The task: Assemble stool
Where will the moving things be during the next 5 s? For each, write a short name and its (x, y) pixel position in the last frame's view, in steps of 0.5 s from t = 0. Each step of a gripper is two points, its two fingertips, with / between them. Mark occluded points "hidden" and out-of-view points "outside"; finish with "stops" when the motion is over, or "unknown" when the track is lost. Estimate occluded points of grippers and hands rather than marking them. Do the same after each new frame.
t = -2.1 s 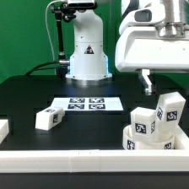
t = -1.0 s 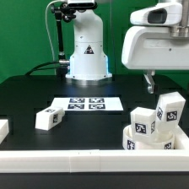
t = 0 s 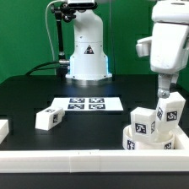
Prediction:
white stool leg: (170, 115) (170, 115) (170, 115) (170, 115) (169, 117) (169, 118) (168, 119) (167, 120) (167, 122) (167, 124) (166, 125)
white stool leg: (144, 126) (144, 126) (144, 126) (143, 126) (142, 127) (139, 127) (135, 127) (132, 126) (130, 125) (130, 123) (130, 122)
gripper: (162, 96)/(170, 92) (165, 99)/(158, 93) (173, 107)/(158, 98) (168, 106)/(160, 101) (166, 106)/(159, 101) (160, 105)/(157, 102) (156, 104)/(162, 103) (155, 103)/(166, 103) (155, 105)/(172, 107) (156, 107)/(176, 111) (163, 110)/(183, 114)

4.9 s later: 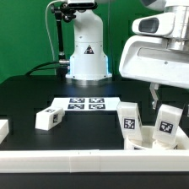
white stool leg: (167, 125) (163, 125) (160, 125) stops
gripper: (162, 110)/(183, 114) (162, 108)/(180, 113) (160, 111)/(175, 115) (158, 107)/(180, 113) (158, 101)/(186, 107) (154, 100)/outside (150, 102)/(187, 106) (147, 102)/(183, 107) (145, 103)/(172, 108) (144, 111)/(166, 119) (154, 113)/(167, 117)

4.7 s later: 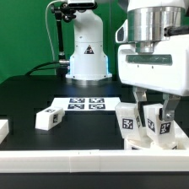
gripper: (145, 112)/(166, 119) (154, 113)/(166, 117) (156, 112)/(163, 116) (158, 112)/(158, 116) (161, 111)/(158, 115) (163, 110)/(159, 114) (165, 95)/(161, 98) (154, 96)/(168, 99) (145, 97)/(178, 100) (140, 97)/(179, 100) (143, 97)/(184, 98)

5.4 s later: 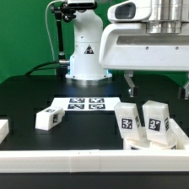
white stool leg: (157, 123) (157, 123) (157, 123) (157, 123) (157, 123) (156, 123) (153, 121) (152, 120) (152, 121) (151, 122) (152, 122)
white stool leg: (128, 122) (128, 122) (128, 122) (128, 122) (128, 122) (128, 122) (128, 119) (129, 118) (129, 117) (131, 117) (131, 117)
gripper: (138, 95)/(177, 97) (133, 98)/(173, 98) (141, 97)/(173, 96) (153, 97)/(176, 94) (155, 106)/(175, 102) (156, 116)/(176, 112) (156, 115)/(167, 113) (153, 115)/(167, 114) (145, 115)/(164, 116) (141, 115)/(161, 118) (142, 115)/(161, 118)

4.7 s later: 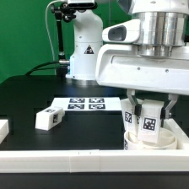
white stool leg: (151, 122) (153, 123) (156, 124) (157, 125) (159, 126) (160, 126) (161, 126) (161, 127) (161, 127) (159, 127) (159, 129)
white stool leg: (132, 117) (131, 118) (131, 119) (131, 119) (130, 120) (130, 120) (130, 120) (130, 120) (130, 120) (125, 119) (122, 117)
round white stool seat: (151, 142) (151, 142) (151, 143) (151, 143) (151, 143) (151, 143) (151, 143) (151, 143) (151, 143) (146, 140) (144, 134)
gripper: (141, 115)/(161, 118) (142, 115)/(159, 119) (144, 116)/(154, 120) (148, 116)/(151, 121) (153, 116)/(151, 121) (158, 115)/(151, 123) (172, 106)/(171, 115) (165, 107)/(182, 115) (163, 108)/outside (158, 110)/outside (155, 111)/outside

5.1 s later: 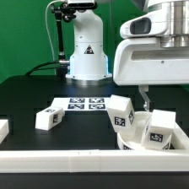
white stool leg: (159, 129) (157, 131) (154, 120) stops
white stool leg: (122, 116) (118, 119) (117, 117) stops
round white stool seat: (144, 133) (141, 131) (138, 136) (137, 137) stops
gripper: (155, 111)/outside (151, 112)/(187, 110) (146, 103)/(176, 102) (141, 102)/(164, 101) (137, 103)/(161, 99) (131, 100)/(156, 95) (145, 96)/(162, 90) (143, 98)/(152, 89) (158, 107)/(156, 97) (152, 112)/(151, 102) (149, 111)/(149, 106)

